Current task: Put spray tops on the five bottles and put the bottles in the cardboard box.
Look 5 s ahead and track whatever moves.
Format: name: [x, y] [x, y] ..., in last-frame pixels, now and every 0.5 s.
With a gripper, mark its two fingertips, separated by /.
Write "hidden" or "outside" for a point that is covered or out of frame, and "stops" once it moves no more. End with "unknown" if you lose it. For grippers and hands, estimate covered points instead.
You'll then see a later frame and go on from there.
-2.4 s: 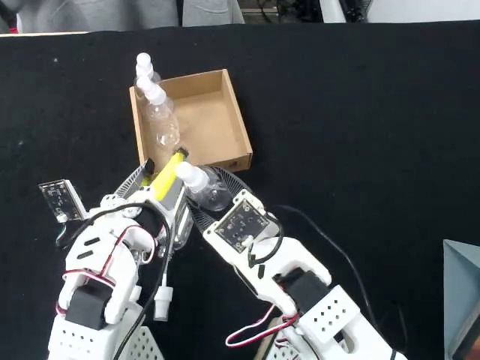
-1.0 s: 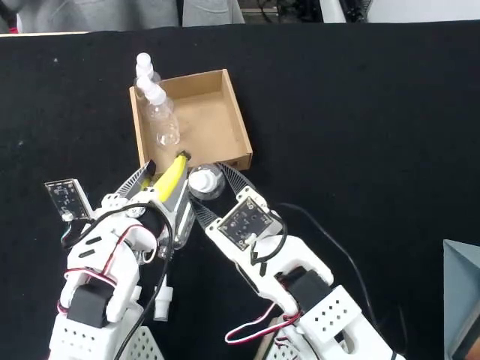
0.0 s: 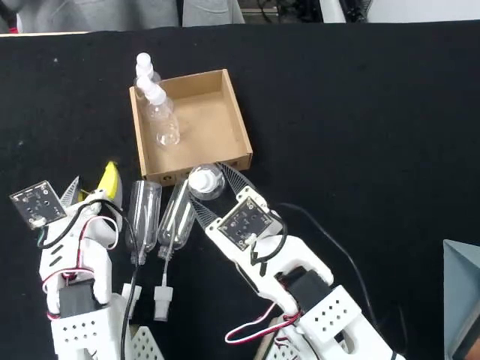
clear bottle with spray top: [206, 182] [206, 182] [221, 156] [208, 143] [196, 129] [185, 120] [179, 125] [174, 132] [171, 137] [167, 141] [165, 141]
left gripper: [79, 177]/[112, 162] [70, 182]/[92, 170] [67, 183]/[79, 177] [65, 180]/[75, 175] [62, 178]/[70, 173] [59, 175]/[67, 172] stops
right gripper: [188, 193]/[217, 163] [188, 193]/[217, 163] [199, 166]/[233, 136] [188, 152]/[221, 127] [177, 138]/[210, 119] [167, 127]/[200, 113] [161, 132]/[192, 118] [156, 138]/[188, 123] [155, 144]/[185, 129] [152, 149]/[183, 133] [150, 152]/[181, 137]

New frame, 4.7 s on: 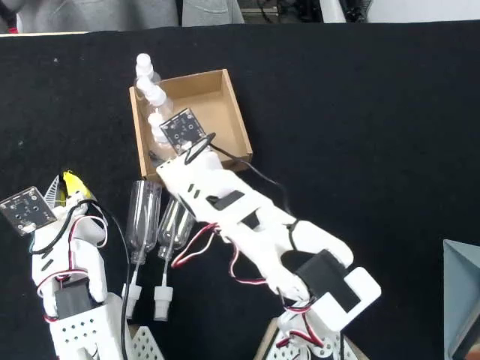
right gripper: [150, 151]/[181, 136] [150, 153]/[181, 137] [154, 157]/[190, 137] [159, 162]/[199, 137] [164, 166]/[209, 138] [166, 189]/[211, 154] [158, 211]/[198, 175] [160, 227]/[191, 190] [167, 240]/[189, 202] [181, 238]/[196, 198] [184, 238]/[194, 197]

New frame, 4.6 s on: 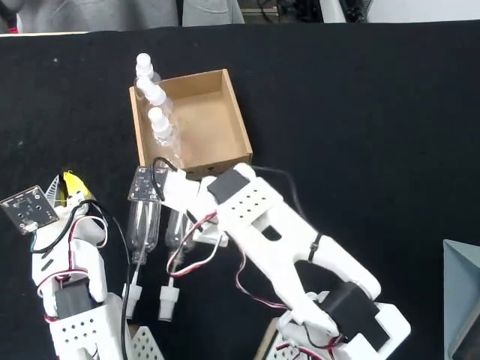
clear open bottle: [184, 220] [181, 220] [179, 219] [179, 219] [177, 221] [175, 227] [193, 221] [224, 216] [242, 220] [251, 217] [260, 214]
white spray top with tube: [171, 281] [169, 281] [168, 281] [167, 281] [166, 281] [158, 281] [156, 277] [160, 278] [165, 272] [175, 238] [185, 203]
left gripper: [59, 175]/[67, 172] [52, 178]/[60, 174] [46, 180]/[53, 176] [36, 184]/[42, 180] stops
right gripper: [184, 237]/[197, 197] [184, 238]/[193, 197] [185, 240]/[190, 197] [174, 249]/[168, 209] [165, 247]/[163, 214] [162, 240]/[181, 225] [177, 220]/[199, 238] [209, 211]/[227, 232] [229, 211]/[242, 231] [236, 214]/[254, 214] [244, 218]/[266, 197]

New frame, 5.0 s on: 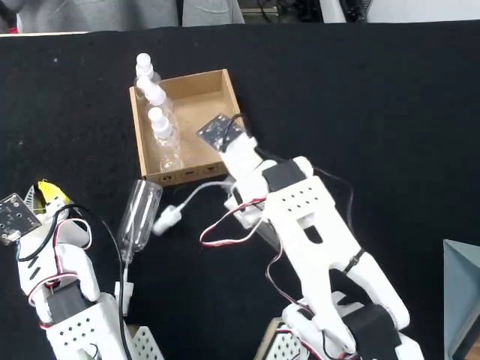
clear bottle with spray top: [167, 140] [167, 140] [167, 140] [167, 140] [167, 140] [167, 140] [167, 140] [167, 140] [167, 140] [167, 140] [176, 127]
clear open bottle: [260, 214] [263, 210] [266, 206] [268, 202] stops
white spray top with tube: [185, 203] [191, 194] [197, 184] [201, 176] [200, 176] [200, 176] [200, 176] [200, 176] [200, 176] [200, 176] [203, 168]
clear open bottle: [139, 219] [138, 219] [137, 219] [136, 219] [136, 219] [137, 219] [137, 219] [138, 219] [139, 218] [137, 218] [135, 197]
white spray top with tube: [126, 276] [127, 276] [128, 276] [129, 276] [129, 276] [129, 276] [129, 276] [126, 275] [122, 273] [110, 271] [87, 240]
cardboard box: [191, 126] [191, 126] [191, 126] [191, 126] [191, 126] [191, 126] [191, 126] [191, 126] [191, 126] [191, 126] [198, 115]
clear bottle with spray top: [161, 115] [161, 115] [161, 115] [161, 115] [161, 115] [161, 115] [161, 115] [161, 115] [161, 115] [161, 115] [169, 101]
clear bottle with spray top: [149, 87] [149, 87] [149, 87] [149, 87] [149, 87] [149, 87] [149, 87] [149, 87] [149, 87] [149, 87] [156, 75]
left gripper: [34, 185]/[41, 181] [44, 194]/[54, 190] [55, 203]/[66, 200] [69, 215]/[85, 213] [94, 238]/[123, 239] [105, 245]/[134, 249] [111, 259]/[141, 265] [107, 263]/[136, 268] [105, 266]/[132, 269] [96, 264]/[115, 271] [81, 241]/[95, 245]
right gripper: [244, 218]/[266, 197] [247, 212]/[270, 194] [250, 206]/[274, 190] [252, 202]/[277, 187] stops

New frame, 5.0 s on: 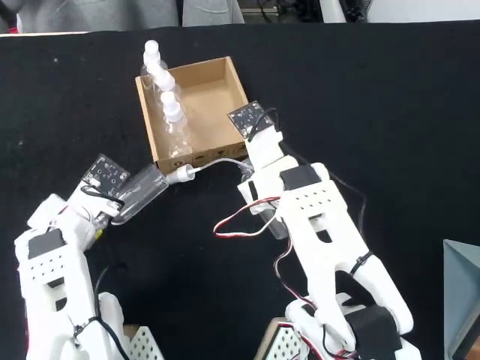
white spray top with tube: [87, 240] [91, 245] [92, 247] [89, 245] [85, 244] [82, 242] [75, 243] [66, 246] [61, 240] [75, 249] [75, 250]
left gripper: [81, 241]/[95, 245] [74, 248]/[89, 251] [72, 254]/[87, 253] [71, 258]/[88, 250] [66, 259]/[80, 250] [60, 260]/[72, 250] [53, 262]/[61, 250] [44, 264]/[49, 250] [37, 256]/[43, 241] [56, 270]/[61, 245] [56, 269]/[55, 244]

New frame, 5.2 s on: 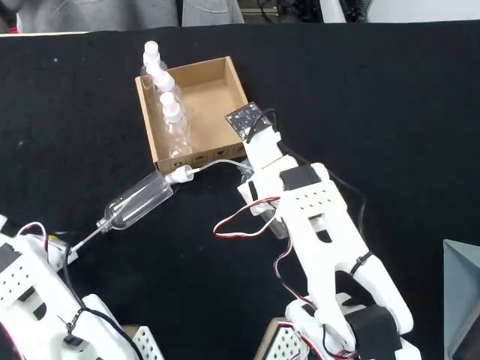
clear open bottle: [267, 200] [267, 200] [267, 200] [267, 201] [270, 209] [290, 225] [309, 222] [314, 203] [306, 180] [279, 162] [246, 164]
white spray top with tube: [202, 169] [202, 169] [202, 169] [202, 169] [202, 175] [205, 191] [206, 196] stops
clear open bottle: [137, 202] [137, 204] [151, 219] [190, 276] [202, 322] [198, 309] stops
white spray top with tube: [75, 250] [77, 247] [77, 255] [60, 267] [35, 262] [26, 256] [13, 243] [13, 215] [25, 179] [43, 155] [53, 164]
left gripper: [56, 269]/[53, 244] [58, 259]/[57, 245] [55, 264]/[56, 249] [32, 269]/[36, 254] [11, 266]/[13, 251] [5, 259]/[7, 244] [0, 251]/[1, 237] outside outside [5, 146]/[12, 155] [13, 155]/[21, 165]
right gripper: [251, 200]/[277, 185] [251, 200]/[277, 185] [251, 200]/[277, 185] [251, 201]/[277, 185] [254, 211]/[278, 193] [276, 232]/[293, 208] [295, 231]/[309, 205] [299, 212]/[316, 186] [289, 187]/[310, 162] [261, 166]/[287, 145] [228, 168]/[253, 147]

